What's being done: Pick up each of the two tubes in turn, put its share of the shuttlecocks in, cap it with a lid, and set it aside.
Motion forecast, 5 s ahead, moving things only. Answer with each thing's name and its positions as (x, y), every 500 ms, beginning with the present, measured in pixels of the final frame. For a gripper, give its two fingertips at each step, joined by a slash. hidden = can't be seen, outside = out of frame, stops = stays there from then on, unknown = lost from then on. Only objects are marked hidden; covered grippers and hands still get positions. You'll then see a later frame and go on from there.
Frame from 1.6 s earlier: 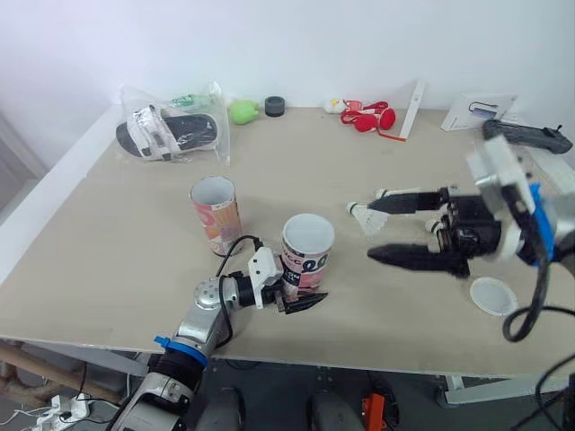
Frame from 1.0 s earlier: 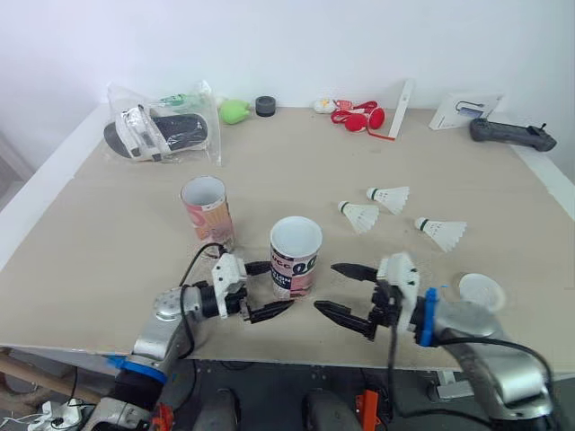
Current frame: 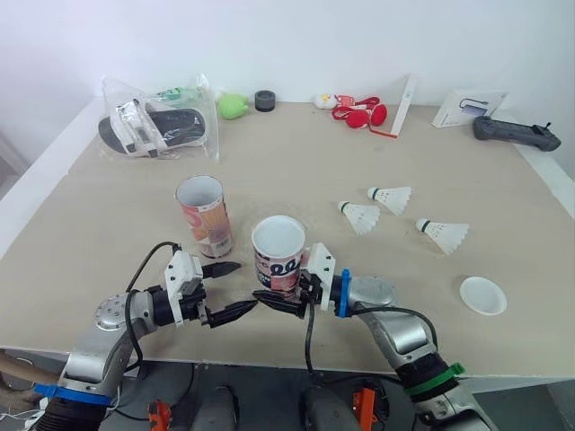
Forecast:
pink and black capped tube: (279, 258) (400, 249) (521, 240) (572, 258) (571, 275) (569, 279) (568, 281) (570, 282) (573, 294) stops
pink and orange tube: (205, 217) (212, 215) (218, 213) (219, 213) (217, 214) (218, 214) (219, 213) (223, 211) (229, 210) (229, 210) (235, 206)
white shuttlecock: (360, 215) (363, 216) (365, 216) (363, 215) (361, 215) (362, 215) (363, 215) (366, 215) (372, 216) stops
white shuttlecock: (444, 233) (446, 234) (449, 235) (447, 233) (445, 231) (446, 231) (448, 233) (448, 233) (456, 237) stops
white shuttlecock: (392, 198) (394, 198) (396, 198) (394, 197) (392, 197) (393, 197) (395, 198) (395, 198) (403, 200) stops
left gripper: (242, 265)/(259, 302) (286, 254)/(302, 295) (331, 244)/(346, 287) (352, 241)/(367, 287) (352, 243)/(369, 289) (354, 244)/(370, 290) (344, 246)/(361, 290) (292, 254)/(315, 288) (213, 251)/(249, 268) (202, 233)/(236, 249) (218, 221)/(256, 234)
right gripper: (274, 260)/(252, 294) (395, 247)/(366, 269) (516, 233)/(481, 244) (570, 245)/(538, 250) (570, 259)/(538, 264) (571, 266)/(537, 272) (545, 272)/(512, 285) (399, 233)/(373, 271) (330, 235)/(319, 277) (321, 224)/(305, 262) (321, 225)/(303, 262)

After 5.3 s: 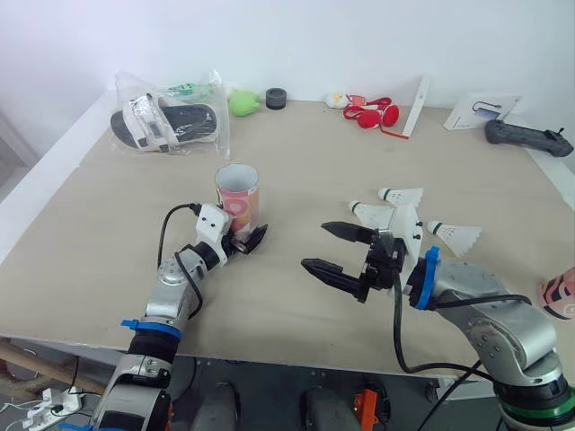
pink and orange tube: (239, 203) (241, 208) (242, 224) (245, 232) (245, 232) (247, 232) (249, 232) (253, 232) stops
white shuttlecock: (372, 216) (371, 216) (368, 215) (362, 212) (341, 211) (294, 213) (276, 219) hidden hidden hidden hidden
white shuttlecock: (455, 237) (454, 237) (453, 235) (450, 233) (451, 233) hidden (454, 235) (458, 236) (456, 235) (442, 235) (381, 228)
left gripper: (228, 213)/(268, 224) (230, 215)/(261, 232) (236, 223)/(240, 262) (238, 225)/(236, 268) (239, 225)/(237, 268) (240, 225)/(238, 268) (242, 225)/(241, 268) (245, 226)/(246, 268) stops
right gripper: (321, 225)/(301, 262) (339, 227)/(312, 256) (383, 223)/(345, 235) (365, 211)/(334, 216) (338, 208)/(324, 211) (287, 217)/(279, 229) (315, 205)/(299, 231) (458, 197)/(419, 212) (473, 240)/(438, 244) (435, 235)/(420, 239) (376, 231)/(364, 237)

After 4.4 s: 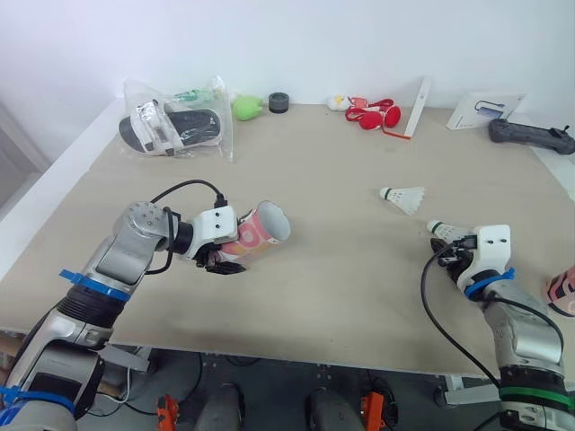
white shuttlecock: (454, 236) (393, 230) (333, 223) (285, 218) hidden hidden hidden hidden hidden hidden hidden
white shuttlecock: (403, 198) (404, 198) (405, 198) (405, 198) (405, 198) (405, 198) (402, 197) (369, 195) (298, 211) (277, 222) (272, 226)
right gripper: (447, 235)/(431, 239) (388, 232)/(375, 237) (330, 228)/(320, 236) (298, 223)/(288, 232) (375, 210)/(353, 220) (428, 198)/(397, 211) (392, 194)/(370, 206) (362, 195)/(354, 201) (295, 214)/(289, 228) (277, 219)/(274, 239) (272, 227)/(272, 235)

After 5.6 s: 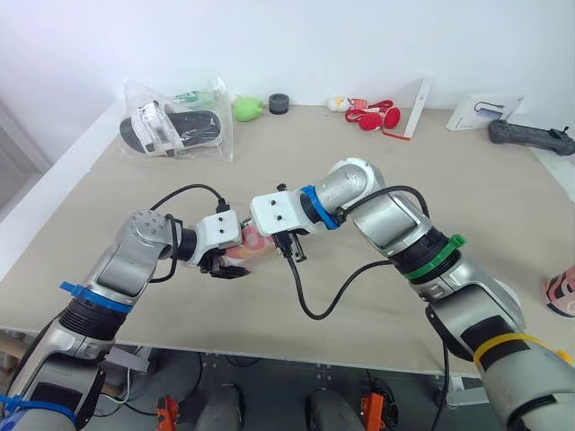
pink and orange tube: (256, 236) (263, 238) (279, 233) (289, 239) (299, 244) (303, 246) (303, 245) (305, 242) stops
white shuttlecock: hidden (275, 230) (289, 223) (296, 227) (303, 231) (304, 233) (304, 232) (306, 229) (305, 229) hidden hidden
round white lid: (497, 298) hidden (511, 307) (507, 303) (504, 298) (500, 298) (471, 279) (354, 198) (313, 210) (309, 217) (312, 219)
left gripper: (250, 230)/(251, 273) (255, 231)/(258, 274) (270, 230)/(277, 271) (284, 237)/(298, 273) (299, 245)/(319, 274) (304, 247)/(327, 274) (304, 247)/(326, 273) (306, 245)/(329, 271) stops
right gripper: (252, 233)/(253, 239) (269, 221)/(270, 227) (354, 201)/(354, 207) (409, 228)/(410, 246) (464, 254)/(466, 285) (487, 272)/(488, 295) (463, 259)/(462, 266) (344, 170)/(345, 178) (299, 185)/(302, 192) (295, 193)/(298, 201) (299, 197)/(302, 204)

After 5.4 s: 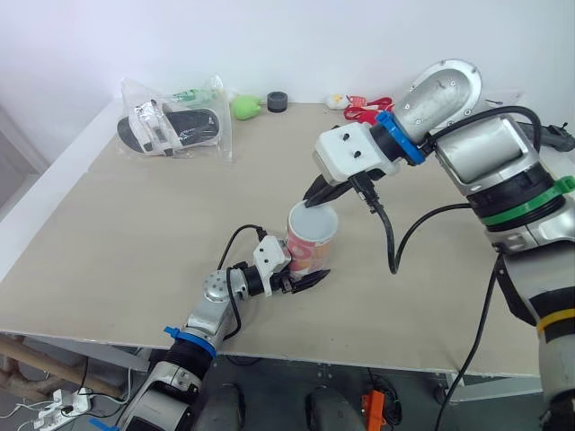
pink and orange tube: (310, 241) (309, 241) (308, 241) (307, 241) (308, 241) (310, 241) (299, 240) (296, 240) (289, 238) (272, 235) (332, 203)
round white lid: (314, 221) (312, 221) (310, 221) (309, 221) (310, 221) (313, 221) (301, 219) (298, 218) (291, 216) (273, 212) (339, 181)
left gripper: (309, 243)/(332, 269) (308, 243)/(331, 269) (307, 243)/(330, 269) (307, 243)/(329, 269) (308, 243)/(330, 269) (309, 243)/(330, 269) (300, 242)/(323, 270) (273, 249)/(289, 283) (246, 241)/(261, 276) (233, 235)/(251, 269) (254, 215)/(273, 250)
right gripper: (303, 199)/(305, 207) (300, 205)/(303, 212) (296, 211)/(300, 217) (292, 222)/(296, 228) (302, 220)/(305, 226) (307, 218)/(311, 224) (351, 214)/(351, 252) (337, 237)/(321, 272) (303, 246)/(281, 275) (280, 245)/(258, 270) (338, 225)/(307, 236)

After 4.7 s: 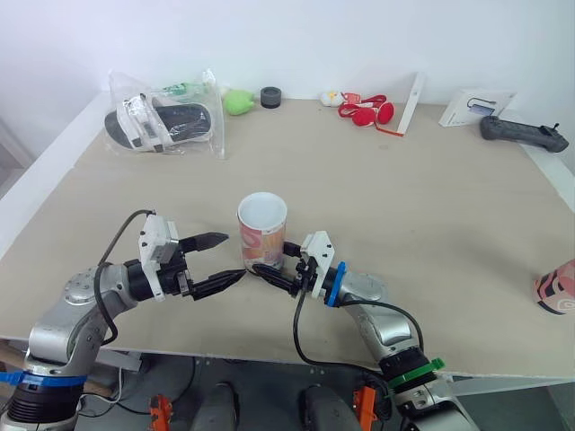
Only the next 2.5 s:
pink and orange tube: (262, 233) (378, 182) (516, 207) (520, 215) (523, 222) (526, 226)
round white lid: (262, 210) (391, 162) (540, 185) (547, 191) (553, 197) (557, 200)
left gripper: (229, 236)/(247, 271) (271, 201)/(291, 236) (356, 195)/(374, 233) (314, 199)/(335, 232) (273, 202)/(296, 231) (248, 205)/(272, 231)
right gripper: (272, 244)/(252, 267) (382, 213)/(344, 215) (503, 226)/(470, 227) (465, 229)/(431, 235) (428, 232)/(392, 244) (405, 233)/(369, 249)

